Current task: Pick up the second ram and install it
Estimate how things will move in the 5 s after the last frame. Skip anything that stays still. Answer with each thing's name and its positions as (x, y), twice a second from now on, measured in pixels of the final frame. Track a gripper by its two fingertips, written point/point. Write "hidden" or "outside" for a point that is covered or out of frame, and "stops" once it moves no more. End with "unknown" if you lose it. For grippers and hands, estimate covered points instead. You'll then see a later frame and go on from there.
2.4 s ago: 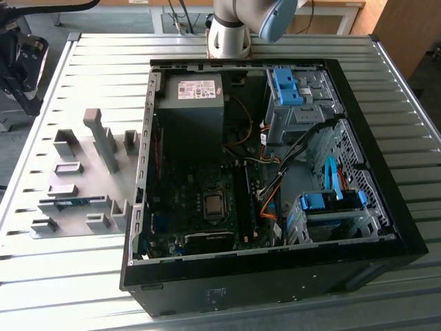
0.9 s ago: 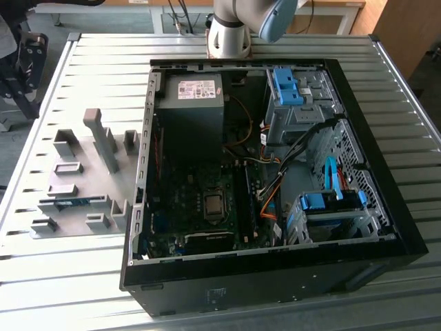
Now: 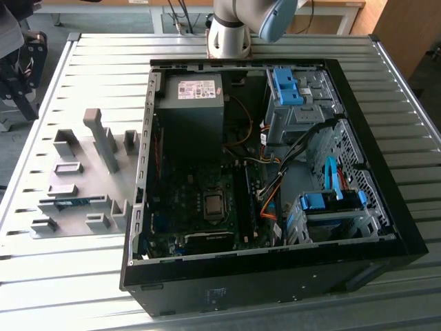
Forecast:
black two-finger gripper: (37, 117)/(32, 119) (37, 118)/(32, 119) (37, 118)/(32, 119) (37, 118)/(33, 120) (38, 119)/(34, 121) (39, 119)/(34, 121) (40, 120)/(36, 123) (41, 121)/(37, 124) stops

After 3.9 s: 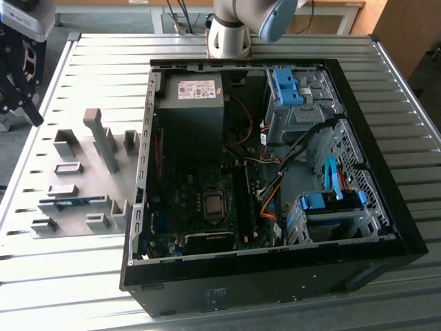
black two-finger gripper: (41, 122)/(38, 125) (41, 123)/(38, 126) (41, 123)/(38, 127) (41, 124)/(38, 128) (39, 125)/(36, 129) (39, 126)/(35, 130) (39, 127)/(34, 132) (41, 130)/(36, 138) (42, 133)/(37, 143) (44, 137)/(38, 149) (46, 139)/(39, 154)

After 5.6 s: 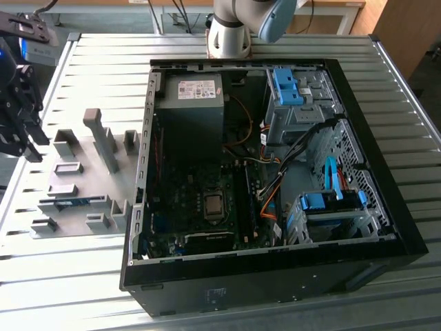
black two-finger gripper: (47, 143)/(39, 160) (49, 148)/(42, 165) (51, 153)/(44, 170) (52, 155)/(45, 172) (52, 156)/(45, 173) (52, 156)/(45, 173) (53, 158)/(47, 176) (55, 162)/(48, 179) (56, 165)/(49, 182) (57, 167)/(50, 185) (58, 170)/(52, 188)

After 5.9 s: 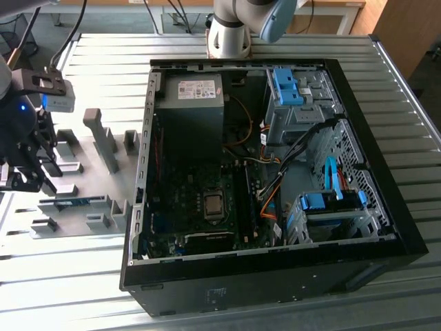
black two-finger gripper: (61, 175)/(54, 193) (61, 176)/(54, 193) (61, 176)/(54, 194) (62, 177)/(55, 194) (62, 177)/(55, 194) (62, 177)/(55, 195) (63, 178)/(56, 195) (63, 179)/(56, 196) (64, 180)/(57, 197) stops

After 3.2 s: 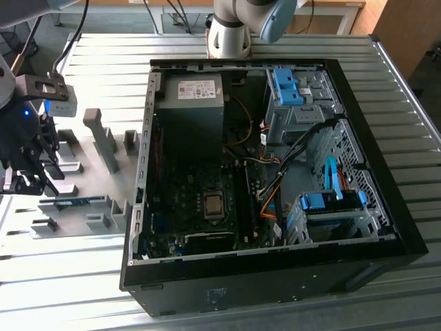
black two-finger gripper: (63, 178)/(56, 195) (63, 179)/(57, 197) (64, 181)/(57, 198) (65, 182)/(58, 199) (65, 184)/(59, 201) (66, 185)/(60, 202) (67, 186)/(61, 203) stops

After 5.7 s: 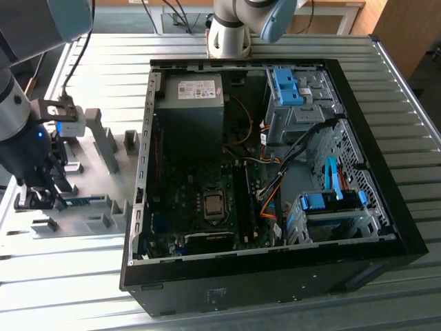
black two-finger gripper: (70, 190)/(65, 208) (71, 192)/(66, 208) (72, 193)/(67, 208) (72, 195)/(68, 207) (73, 197)/(69, 207) stops

